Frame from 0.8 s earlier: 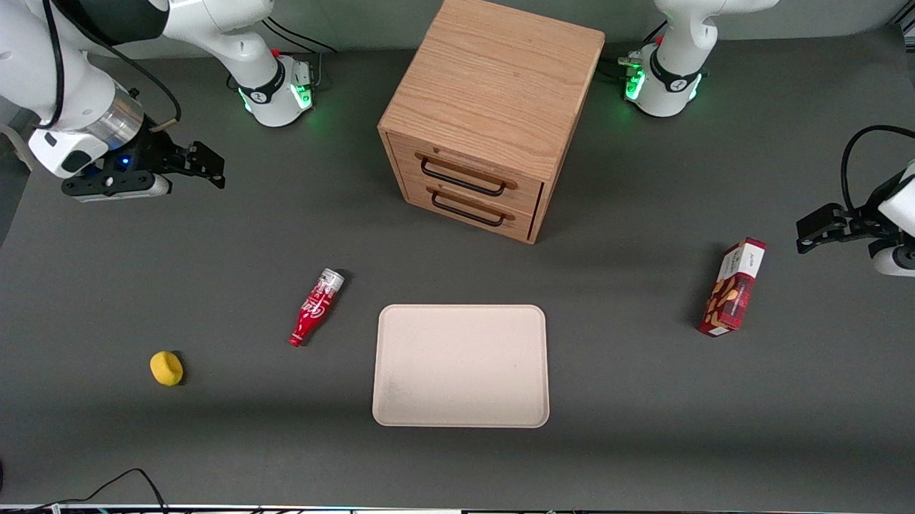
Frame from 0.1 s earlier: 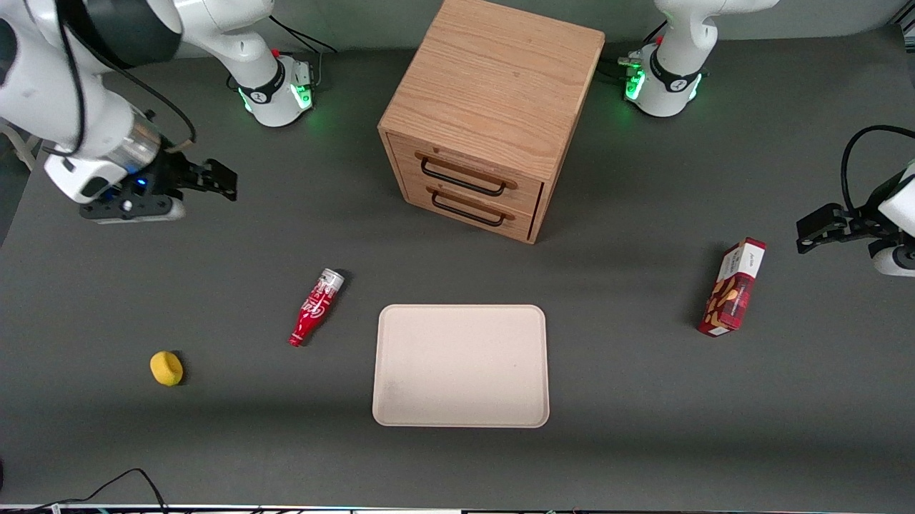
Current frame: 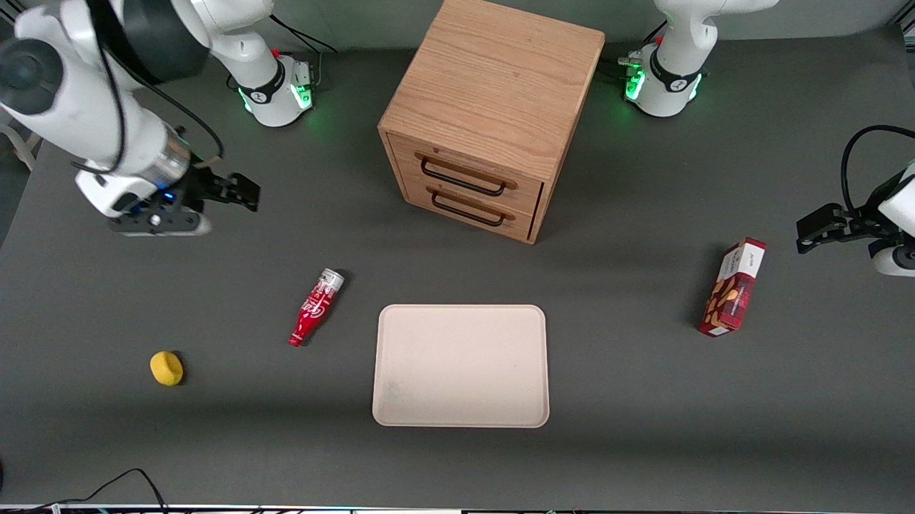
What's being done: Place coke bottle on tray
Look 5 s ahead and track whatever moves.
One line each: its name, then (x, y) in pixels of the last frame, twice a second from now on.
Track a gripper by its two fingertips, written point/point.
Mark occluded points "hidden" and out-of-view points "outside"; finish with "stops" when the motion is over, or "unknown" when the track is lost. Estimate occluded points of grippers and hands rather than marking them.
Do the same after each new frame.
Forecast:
red coke bottle: (317, 306) (317, 306) (317, 306) (318, 306) (318, 307) (316, 305) (275, 275) (235, 246) (289, 280) (355, 323) (394, 353)
gripper: (204, 207)/(254, 207) (265, 239)/(310, 248) (302, 271)/(338, 286) (311, 286)/(341, 303) (310, 293)/(338, 311) (315, 299)/(331, 309) (298, 291)/(316, 302) (231, 234)/(257, 246) (262, 264)/(290, 272) (370, 317)/(394, 320) (386, 345)/(408, 346)

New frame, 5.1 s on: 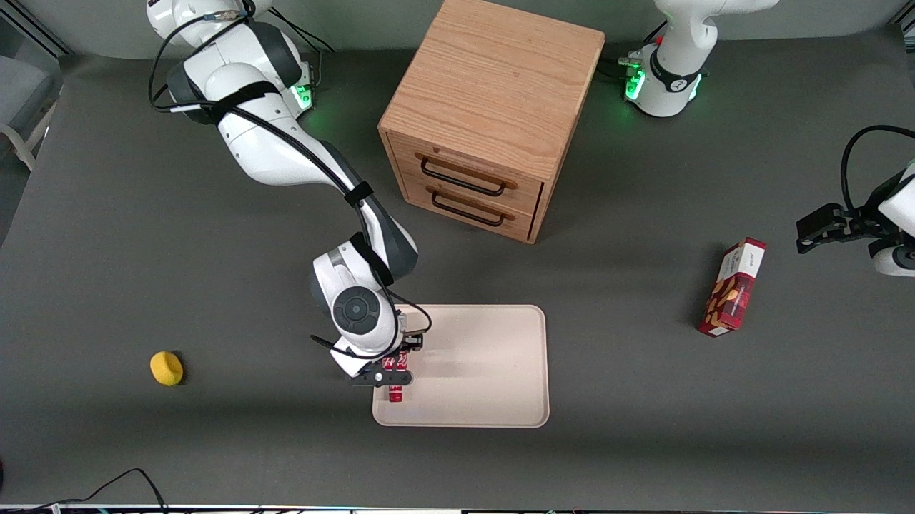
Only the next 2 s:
gripper: (385, 349)/(407, 349) (382, 354)/(408, 354) (375, 355)/(414, 354) (361, 346)/(402, 347) (271, 270)/(318, 268)

